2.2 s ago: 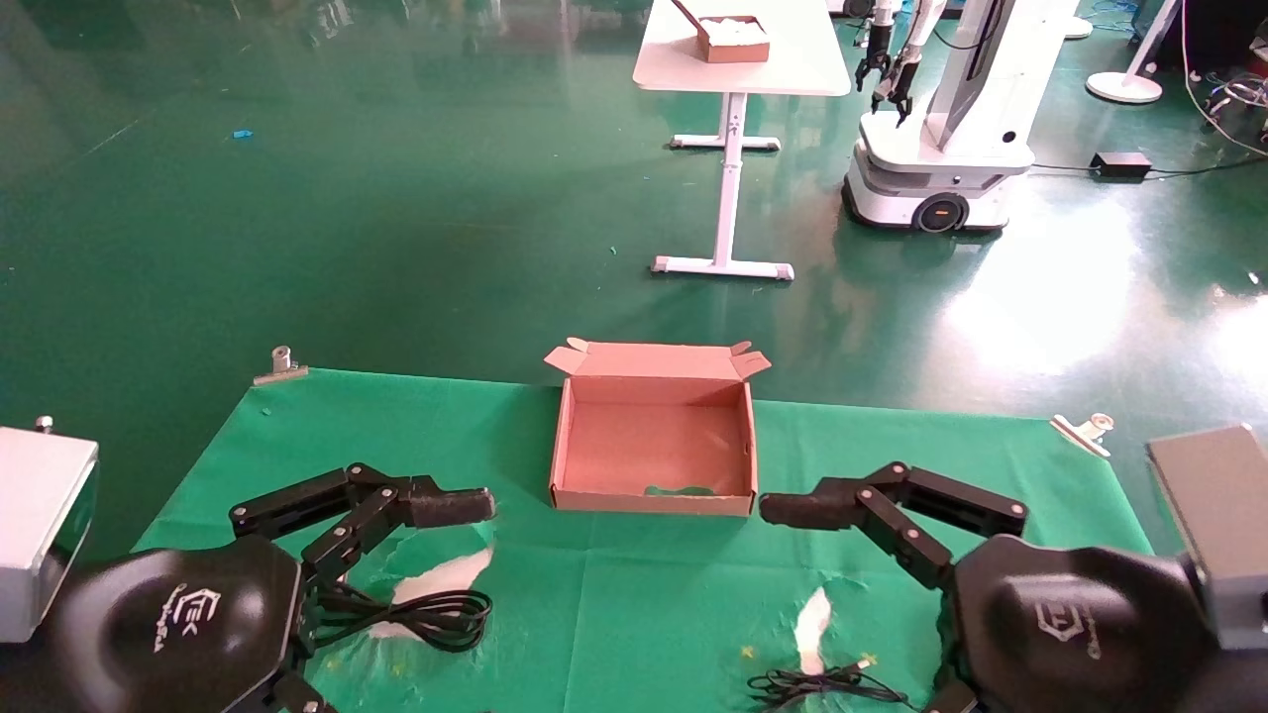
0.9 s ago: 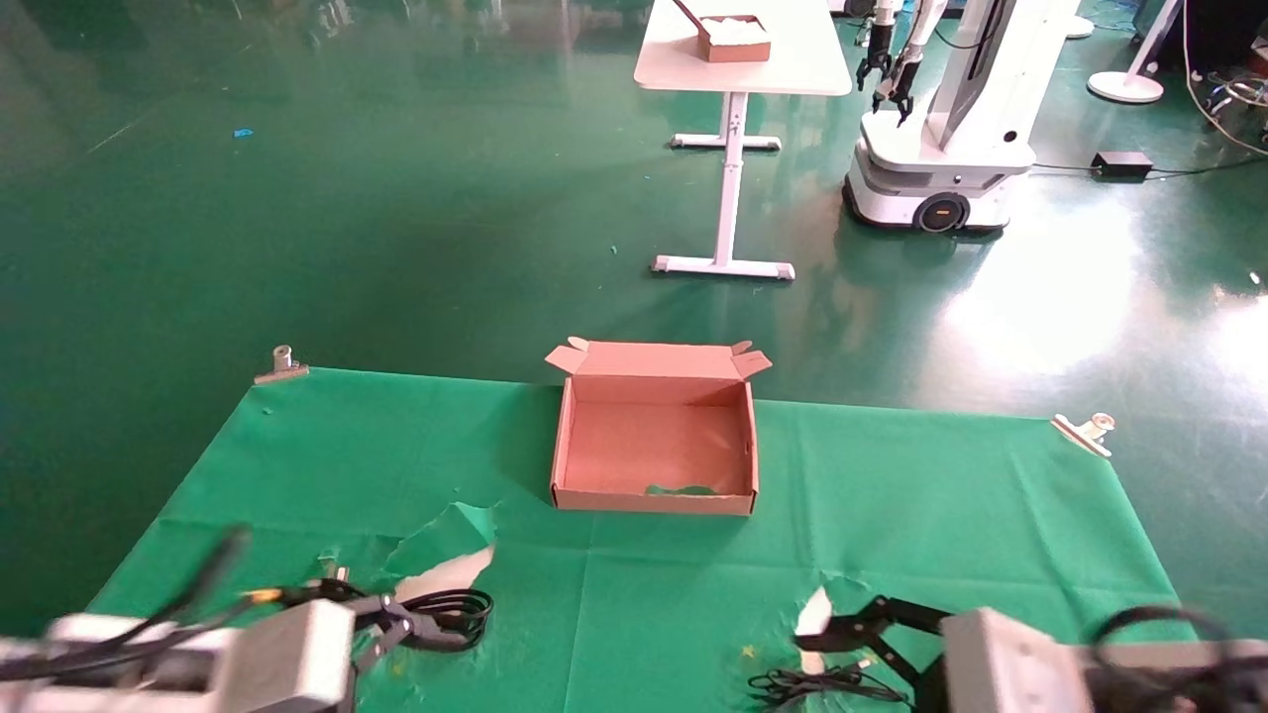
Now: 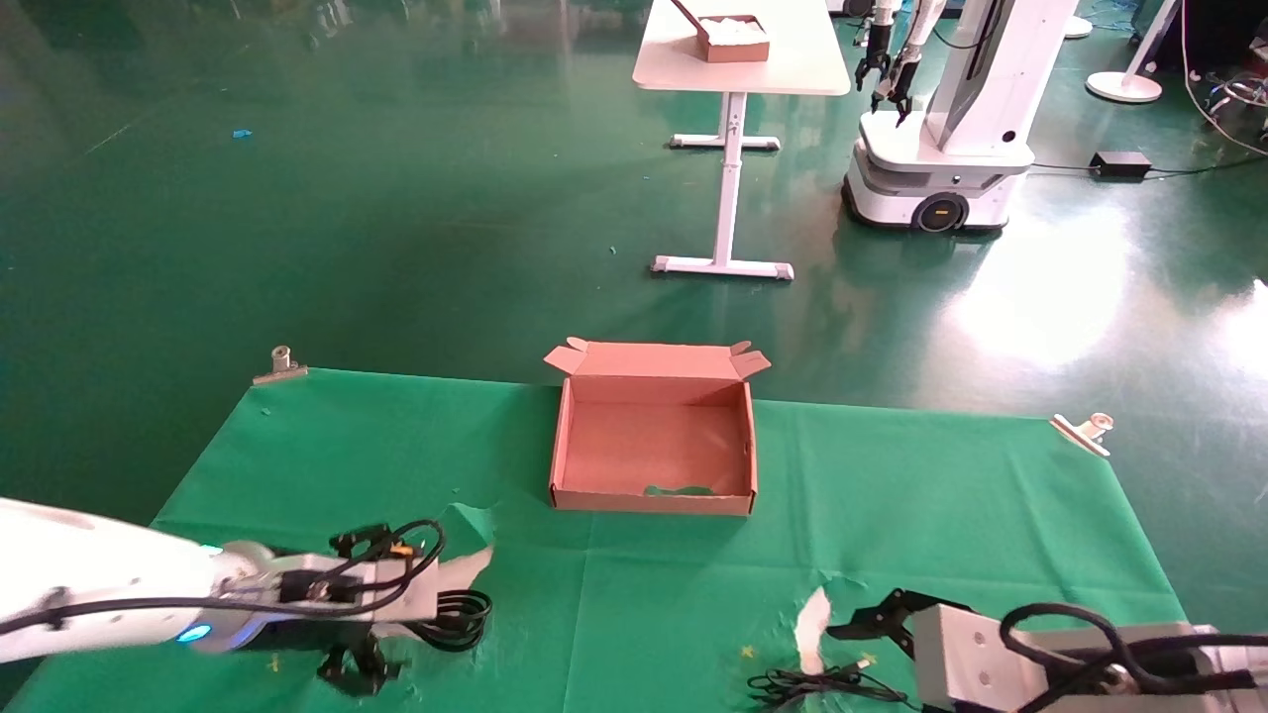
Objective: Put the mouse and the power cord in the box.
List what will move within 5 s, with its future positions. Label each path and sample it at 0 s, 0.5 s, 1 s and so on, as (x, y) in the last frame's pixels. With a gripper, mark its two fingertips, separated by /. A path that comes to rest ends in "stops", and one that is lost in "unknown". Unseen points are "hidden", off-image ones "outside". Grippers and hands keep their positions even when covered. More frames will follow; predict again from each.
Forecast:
black coiled power cord: (388, 616) (388, 616) (388, 616) (388, 616) (389, 614) (390, 604) (381, 559) (372, 513) (363, 467) (462, 404) (662, 388)
black wired mouse: (882, 697) (882, 697) (882, 697) (882, 697) (882, 697) (882, 697) (884, 695) (886, 692) (888, 689) (921, 618) (905, 390)
robot's left gripper: (411, 657)/(420, 574) (397, 630)/(407, 553) (393, 634)/(403, 557) (393, 634)/(403, 557) (395, 631)/(404, 560) (400, 618)/(406, 573) (403, 603)/(405, 586) (365, 521)/(365, 510) (377, 470)/(376, 459) (481, 409)/(479, 399) (637, 392)/(636, 381)
robot's right gripper: outside/(831, 640) outside/(838, 657) outside/(846, 645) (836, 699)/(835, 614) (833, 692)/(832, 619) (829, 678)/(829, 637) (827, 665)/(827, 652) (827, 662)/(827, 655) (812, 641)/(813, 635) (838, 522)/(839, 516) (942, 357)/(945, 352)

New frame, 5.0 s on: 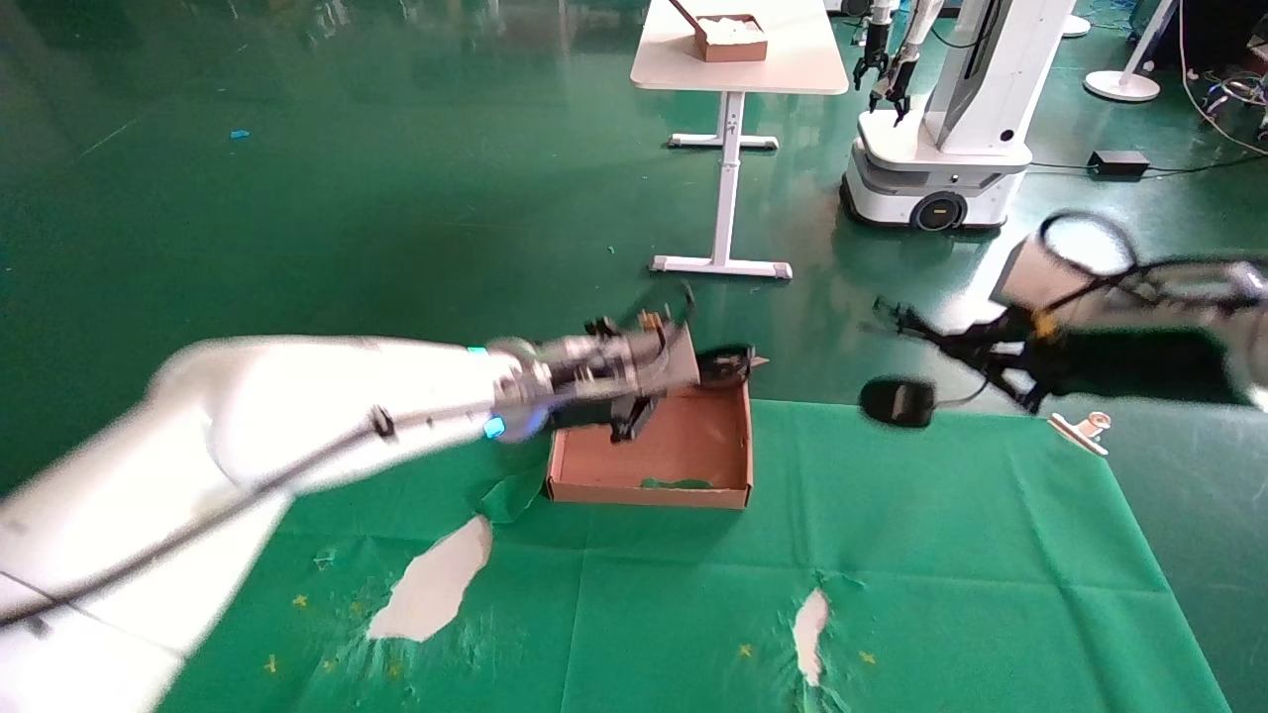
black coiled power cord: (662, 388) (662, 414) (666, 459) stops
black wired mouse: (905, 390) (987, 461) (920, 405) (745, 390) (705, 422) (683, 444) (686, 449) stops
robot's left gripper: (637, 392)/(636, 381) (653, 406)/(652, 394) (627, 396)/(622, 368) (468, 338)/(447, 286) (445, 341)/(416, 274) (443, 342)/(414, 273) (444, 343)/(415, 274) (445, 343)/(415, 275) (463, 412)/(429, 348) (510, 510)/(474, 447) (547, 569)/(514, 493)
robot's right gripper: (942, 357)/(945, 352) (952, 322)/(955, 317) (907, 312)/(910, 306) (745, 308)/(747, 302) (675, 348)/(676, 343) (682, 352)/(684, 344) (675, 378)/(681, 350) (663, 429)/(688, 372) (676, 467)/(712, 390) (715, 539)/(747, 430) (770, 672)/(781, 506)

